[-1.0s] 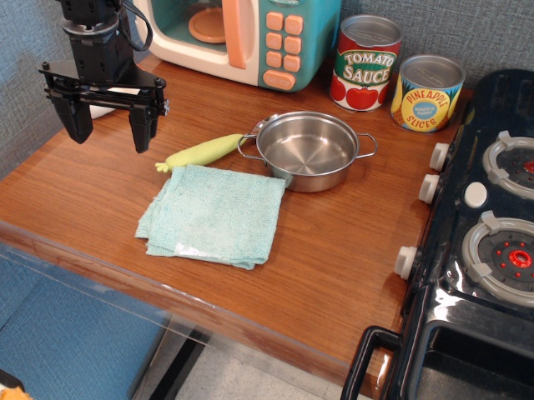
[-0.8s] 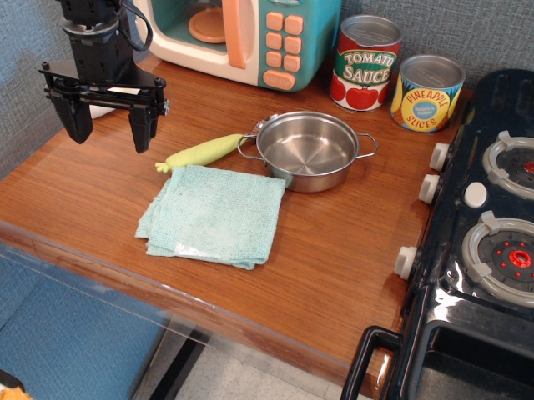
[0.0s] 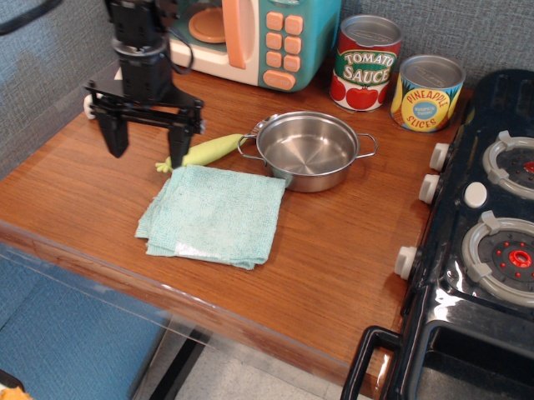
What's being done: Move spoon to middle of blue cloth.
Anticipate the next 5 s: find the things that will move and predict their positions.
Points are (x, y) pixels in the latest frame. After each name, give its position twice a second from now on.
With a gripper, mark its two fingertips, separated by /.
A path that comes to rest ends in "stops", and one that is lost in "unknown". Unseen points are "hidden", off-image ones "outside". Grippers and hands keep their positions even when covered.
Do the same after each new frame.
spoon with yellow-green handle: (219, 145) (219, 145) (219, 145) (216, 142) (145, 95) (149, 152) (168, 198) (182, 209) (196, 220) stops
black robot gripper: (118, 156)/(176, 167) (159, 153)/(212, 169) (178, 152)/(227, 169) (190, 155)/(221, 165) (121, 107)/(150, 118) (124, 165)/(153, 176) (143, 212)/(171, 223) (143, 212)/(184, 227) (143, 211)/(196, 231) (134, 207)/(187, 231) (129, 207)/(184, 234)

